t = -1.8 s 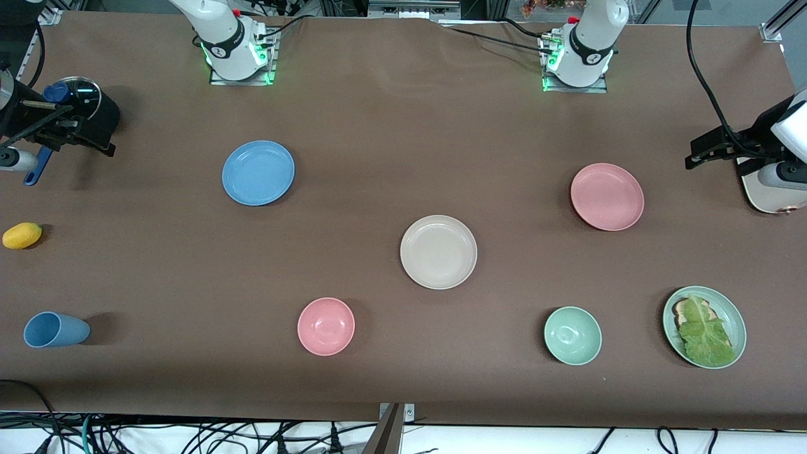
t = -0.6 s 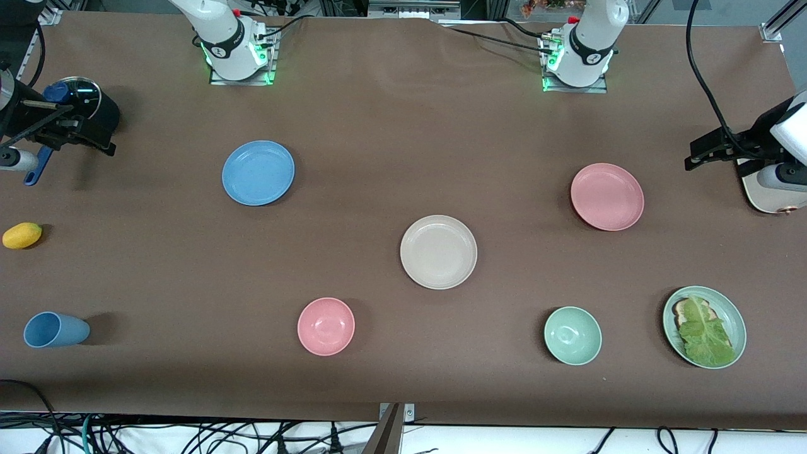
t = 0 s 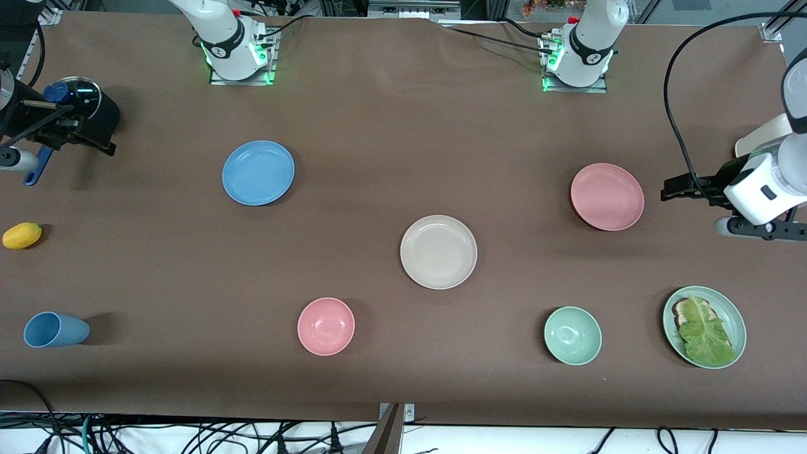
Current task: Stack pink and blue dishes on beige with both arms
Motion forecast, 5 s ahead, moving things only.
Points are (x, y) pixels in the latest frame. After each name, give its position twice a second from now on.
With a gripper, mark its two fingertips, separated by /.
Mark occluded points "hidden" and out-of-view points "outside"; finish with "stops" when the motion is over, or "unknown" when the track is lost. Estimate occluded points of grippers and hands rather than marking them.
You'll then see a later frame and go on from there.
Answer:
robot's left gripper: (663, 196)/(707, 200) (678, 208)/(714, 214) (665, 197)/(698, 203) (657, 189)/(686, 196) (657, 186)/(683, 194) (647, 196)/(670, 204) (635, 204)/(656, 213) (633, 197)/(653, 206) (630, 197)/(648, 205) (631, 202)/(636, 204) (633, 204)/(634, 204)

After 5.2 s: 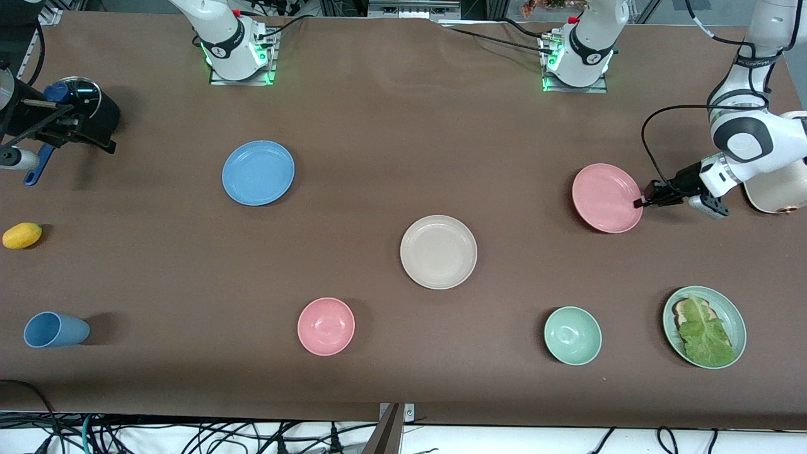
pink plate: (608, 198) (622, 193) (628, 189) (616, 193) (573, 205) (522, 221) (471, 238) (446, 243) (438, 242) (439, 246) (444, 249)
robot's left gripper: (636, 206)/(637, 206) (655, 200)/(656, 200) (668, 196)/(669, 197) (654, 198)/(656, 198) (613, 206)/(615, 207) (566, 224)/(568, 224) (508, 240)/(509, 240) (481, 245)/(482, 245) (473, 244)/(474, 244) (471, 246)/(472, 246) (477, 249)/(479, 249)

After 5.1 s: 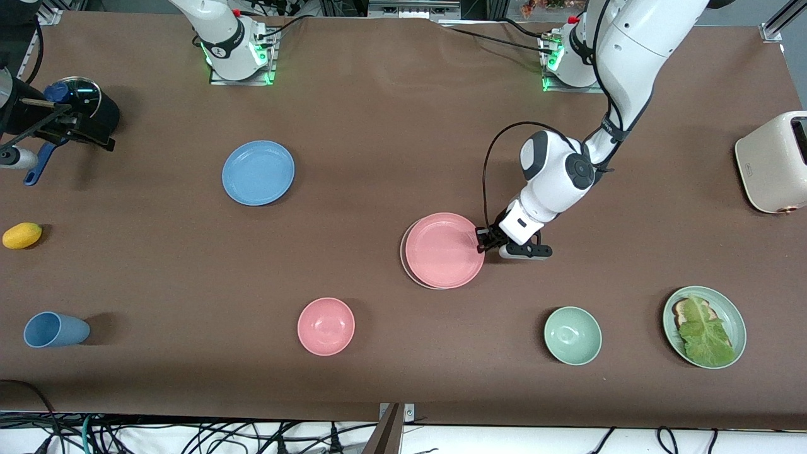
blue plate: (258, 173) (258, 173) (258, 173) (258, 173) (258, 173) (258, 173) (259, 174) (264, 180) (265, 187) (317, 208) (370, 228)
robot's left gripper: (478, 250)/(480, 250) (474, 251)/(494, 253) (482, 237)/(513, 242) (550, 219)/(586, 225) (628, 207)/(669, 218) (664, 197)/(708, 208) (677, 194)/(723, 204) (700, 187)/(752, 198) (690, 158)/(742, 171) (681, 149)/(733, 159) (682, 143)/(732, 147)
robot's right gripper: (63, 141)/(111, 147) (63, 141)/(111, 147) (68, 143)/(115, 148) (122, 163)/(163, 167) (180, 173)/(212, 177) (202, 174)/(232, 177) (220, 180)/(240, 181) (230, 180)/(232, 180) (226, 183)/(227, 183) (249, 190)/(250, 191) (337, 211)/(338, 211)

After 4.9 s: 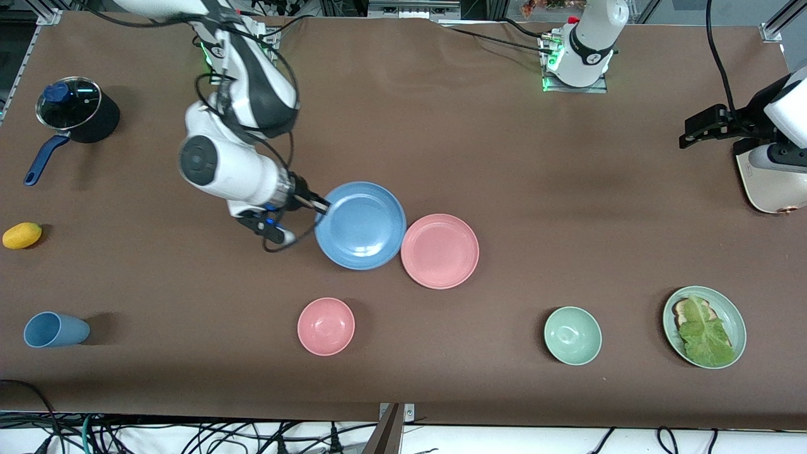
blue plate: (361, 226) (423, 239) (430, 239) (432, 243) (436, 247) stops
robot's right gripper: (324, 206)/(325, 206) (391, 224)/(392, 224) (395, 223)/(396, 223) (398, 228)/(399, 229) (401, 231)/(402, 232) (401, 235)/(407, 237) (342, 236)/(373, 245) (204, 206)/(246, 210) (105, 171)/(153, 170) (74, 175)/(121, 176) (60, 148)/(104, 152)

